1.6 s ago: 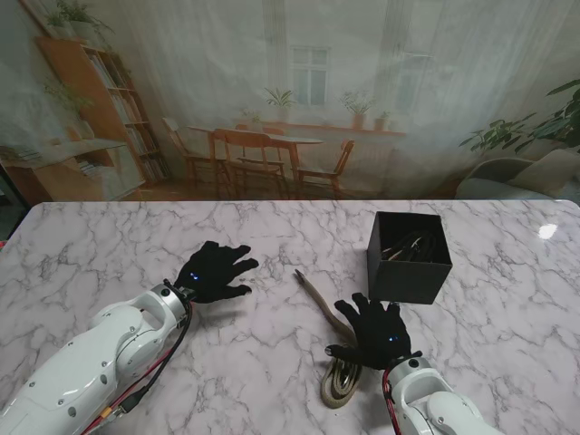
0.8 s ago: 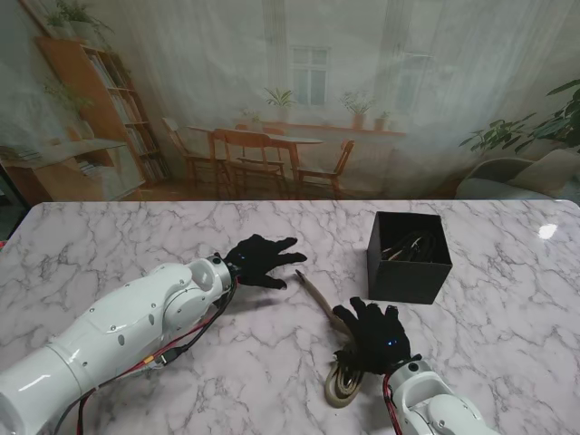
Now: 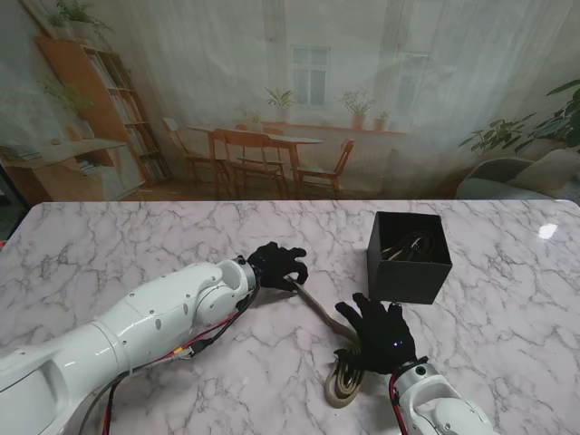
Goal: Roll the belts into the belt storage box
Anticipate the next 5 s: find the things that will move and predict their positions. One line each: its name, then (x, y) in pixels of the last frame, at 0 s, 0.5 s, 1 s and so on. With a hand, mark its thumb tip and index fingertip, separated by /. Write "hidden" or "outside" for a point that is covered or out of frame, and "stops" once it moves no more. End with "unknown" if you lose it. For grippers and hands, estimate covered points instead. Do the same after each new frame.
khaki woven belt: (339, 356) (336, 356) (334, 356) (333, 357) (331, 359) (325, 353) (326, 339) (329, 336) stops
left robot hand: (294, 288)/(301, 281) (283, 296)/(291, 287) (273, 304)/(280, 294) (270, 307)/(277, 297) (271, 308)/(277, 298) (270, 315)/(276, 305) (279, 334)/(286, 322) (289, 350)/(292, 335) stops
right robot hand: (336, 353)/(338, 305) (338, 339)/(351, 302) (340, 325)/(364, 299) (334, 333)/(355, 305) (329, 347)/(340, 310) (341, 356)/(340, 322) (354, 353)/(347, 324) (357, 351)/(351, 320) (350, 358)/(346, 313) (341, 363)/(340, 306) (338, 357)/(339, 312)

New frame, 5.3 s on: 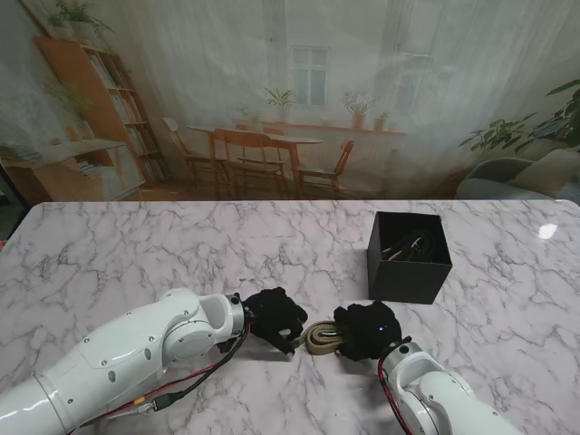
khaki woven belt: (330, 337) (329, 338) (348, 317) (396, 261) (436, 229) (434, 233) (417, 237) (405, 239) (401, 242) (399, 248) (399, 251)
left robot hand: (292, 353)/(291, 338) (279, 343)/(278, 330) (250, 314)/(247, 300) (222, 296)/(216, 282) (210, 292)/(204, 278) stops
right robot hand: (338, 353)/(337, 316) (336, 356)/(338, 316) (357, 334)/(358, 296) (405, 280)/(405, 241) (447, 246)/(443, 207) (447, 246)/(435, 210) (431, 247)/(415, 213) (420, 245)/(401, 214) (418, 247)/(397, 217) (418, 252)/(395, 223) (418, 257)/(389, 227)

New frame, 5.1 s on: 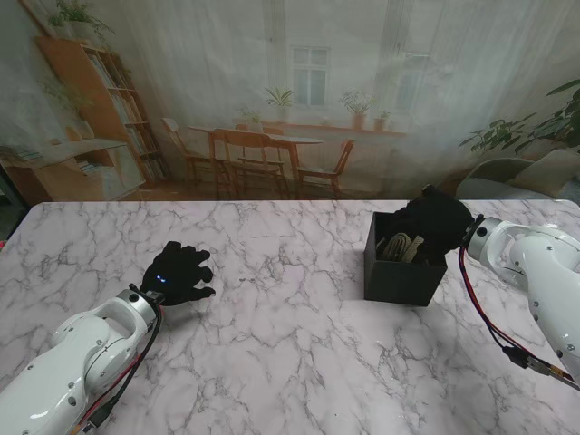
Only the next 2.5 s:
left robot hand: (213, 294)/(207, 280) (217, 289)/(224, 258) (227, 281)/(232, 250) (237, 277)/(240, 251) stops
right robot hand: (418, 258)/(387, 227) (404, 233)/(381, 203) (330, 250)/(318, 218) (299, 269)/(291, 243) (308, 270)/(303, 247) (317, 269)/(312, 247)

